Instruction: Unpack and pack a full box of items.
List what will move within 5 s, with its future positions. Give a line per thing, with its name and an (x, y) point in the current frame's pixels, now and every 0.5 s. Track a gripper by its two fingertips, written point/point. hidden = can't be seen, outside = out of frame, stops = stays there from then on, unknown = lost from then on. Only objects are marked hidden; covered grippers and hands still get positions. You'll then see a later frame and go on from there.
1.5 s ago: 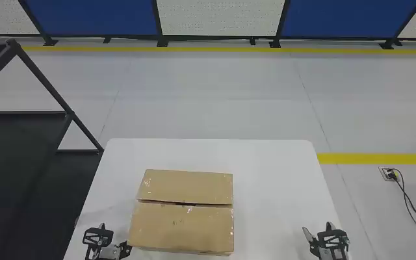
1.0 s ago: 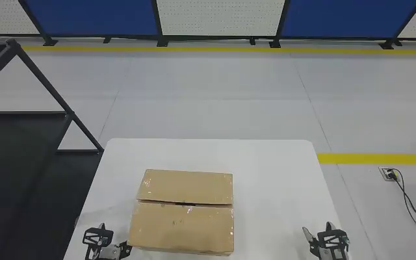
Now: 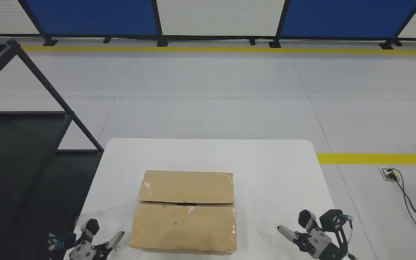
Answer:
brown cardboard box: (185, 212) (185, 212) (185, 212) (186, 210) (191, 205) (195, 199) stops
robot's left gripper: (91, 221)/(124, 235) (98, 220)/(129, 234) (104, 233)/(131, 256) (121, 229)/(149, 252) (132, 223)/(162, 243) (142, 216)/(171, 235) (145, 212)/(174, 230) (110, 221)/(135, 239) (110, 220)/(131, 237) (100, 217)/(112, 227) (100, 217)/(112, 227)
robot's right gripper: (277, 229)/(303, 213) (268, 231)/(285, 212) (263, 236)/(271, 211) (268, 241)/(275, 216) (270, 240)/(276, 216) (280, 248)/(283, 219) (279, 244)/(282, 217) (273, 215)/(272, 197) (270, 212)/(267, 195) (254, 207)/(252, 194) (248, 212)/(242, 194)

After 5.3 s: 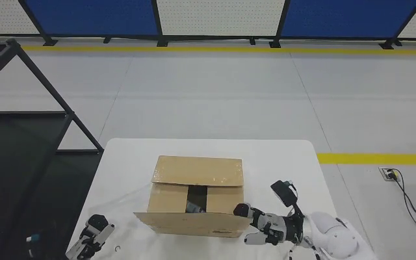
robot's left gripper: (100, 217)/(112, 227) (100, 217)/(112, 227) (100, 217)/(112, 227) (100, 217)/(112, 227) (100, 217)/(112, 227) (100, 217)/(112, 227) (92, 211)/(98, 220) (91, 211)/(97, 217) (89, 212)/(93, 218) (89, 212)/(94, 218) (89, 214)/(94, 222)
robot's right gripper: (247, 243)/(235, 210) outside/(229, 247) outside/(227, 252) outside outside/(234, 228) (266, 229)/(246, 207) (258, 187)/(245, 196) (251, 175)/(238, 190) (246, 150)/(235, 167) (245, 147)/(233, 164) (242, 122)/(233, 144)

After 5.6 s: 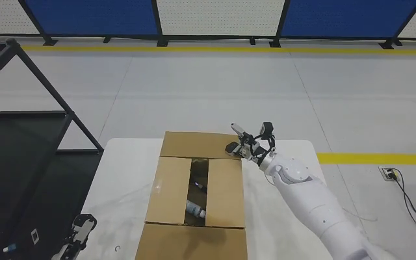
robot's left gripper: (88, 216)/(89, 222) (88, 216)/(89, 222) (86, 217)/(89, 223) (82, 214)/(84, 221) (103, 197)/(108, 209) (116, 197)/(127, 208) (157, 194)/(166, 187) (182, 202)/(196, 189) (195, 203)/(216, 190) (209, 198)/(231, 185) (226, 182)/(246, 170)
robot's right gripper: (233, 124)/(228, 148) (232, 125)/(229, 149) (234, 127)/(230, 153) (244, 123)/(232, 142) (262, 149)/(234, 160) (269, 159)/(239, 170) (294, 185)/(249, 187) (315, 205)/(262, 206) (324, 206)/(265, 207) (331, 217)/(271, 216) (318, 231)/(265, 224)

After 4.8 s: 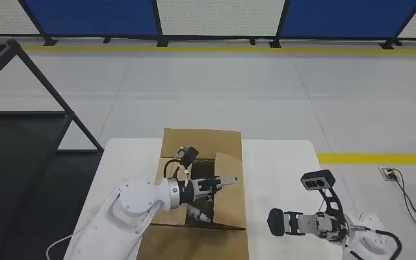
robot's left gripper: (216, 190)/(236, 178) (243, 177)/(265, 163) (256, 181)/(280, 165) (252, 166)/(268, 146) (192, 153)/(180, 136) (185, 154)/(170, 139) (127, 152)/(87, 146) (94, 168)/(46, 167) (81, 178)/(32, 179) (87, 183)/(38, 183) (98, 186)/(55, 183)
robot's right gripper: (321, 224)/(266, 221) (332, 238)/(276, 225) (316, 234)/(275, 221) (293, 202)/(273, 205) (283, 198)/(273, 210) (282, 197)/(273, 209) (271, 201)/(271, 216) (272, 200)/(270, 212) (218, 203)/(236, 204) (197, 193)/(217, 194) (183, 198)/(205, 198)

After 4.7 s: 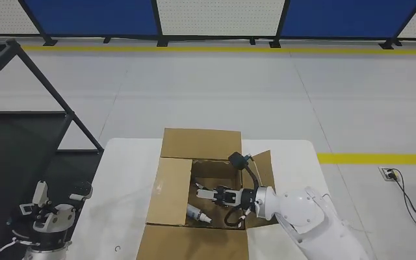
brown cardboard box: (199, 196) (199, 196) (198, 196) (193, 195) (192, 195) stops
robot's left gripper: (87, 183)/(39, 183) (98, 189)/(56, 186) (100, 192)/(60, 188) (100, 191)/(58, 187) (95, 190)/(51, 188) (92, 197)/(51, 194) (94, 216)/(54, 215) (115, 209)/(98, 207) (108, 210)/(97, 200) (114, 210)/(102, 204) (115, 212)/(111, 198)
robot's right gripper: (197, 193)/(217, 194) (178, 196)/(200, 197) (166, 192)/(183, 192) (150, 179)/(166, 177) (142, 177)/(160, 175) (123, 164)/(153, 161) (103, 166)/(139, 162) (97, 170)/(132, 166) (95, 170)/(129, 163) (98, 172)/(131, 164) (99, 174)/(131, 165)

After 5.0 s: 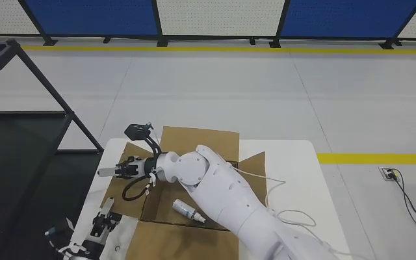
robot's left gripper: (114, 212)/(110, 198) (111, 217)/(117, 200) (103, 218)/(122, 202) (104, 223)/(127, 208) (97, 213)/(110, 196) (92, 207)/(78, 190) (96, 206)/(71, 190) (90, 206)/(59, 187) (93, 208)/(60, 191) (99, 210)/(69, 192) (107, 215)/(81, 197)
robot's right gripper: (99, 173)/(131, 164) (109, 170)/(140, 154) (123, 178)/(152, 161) (134, 194)/(165, 177) (138, 198)/(168, 182) (163, 202)/(194, 182) (163, 200)/(195, 181) (181, 203)/(210, 180) (190, 204)/(215, 178) (191, 203)/(215, 177) (196, 197)/(208, 183)

